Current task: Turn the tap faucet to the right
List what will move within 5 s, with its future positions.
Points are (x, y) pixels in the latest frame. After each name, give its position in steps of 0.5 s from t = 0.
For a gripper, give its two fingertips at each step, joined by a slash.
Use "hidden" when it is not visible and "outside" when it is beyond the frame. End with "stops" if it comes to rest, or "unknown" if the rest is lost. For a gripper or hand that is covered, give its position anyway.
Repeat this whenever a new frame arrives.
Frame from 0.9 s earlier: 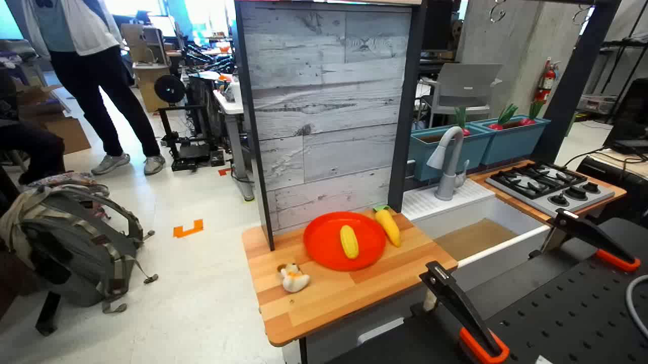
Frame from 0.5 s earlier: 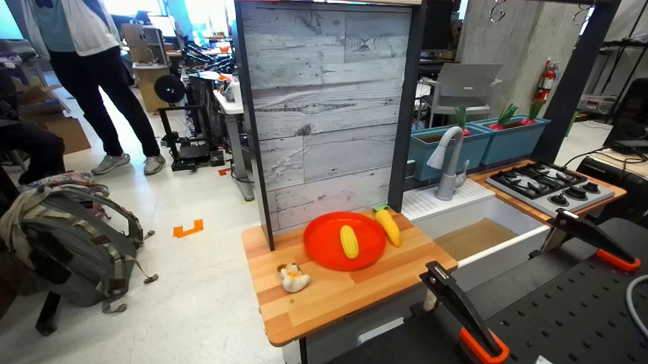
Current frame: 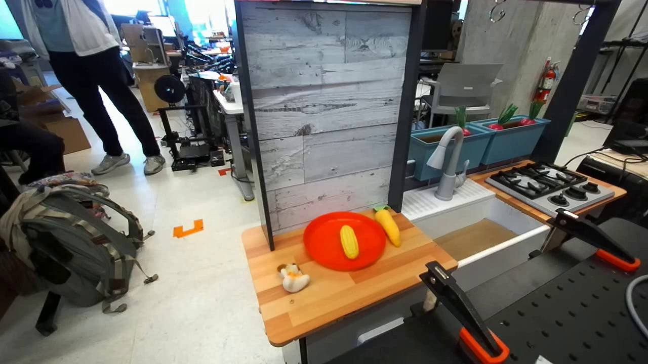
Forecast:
gripper: outside outside outside outside outside (514, 54)/(461, 43) (489, 90)/(445, 78) (495, 112)/(454, 100) (482, 132)/(444, 119) (469, 147)/(433, 133) (464, 153)/(434, 142)

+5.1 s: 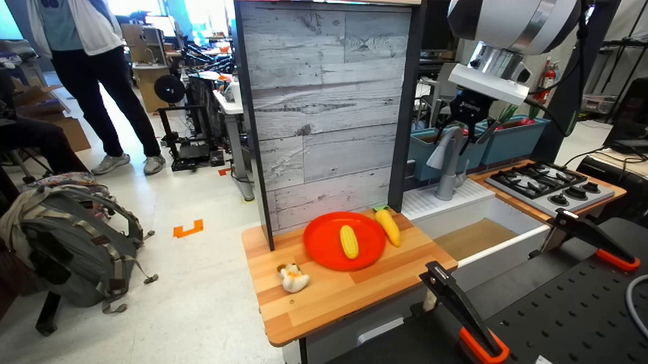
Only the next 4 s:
gray toy tap faucet: (447, 162) (447, 162) (451, 162) (455, 164) stops
gripper: (459, 155)/(436, 145) (449, 153)/(440, 149) (454, 154)/(445, 151) (466, 155)/(457, 153) (472, 155)/(463, 153) (483, 156)/(471, 154) (506, 153)/(476, 152) (510, 152)/(478, 152) (514, 147)/(485, 149)

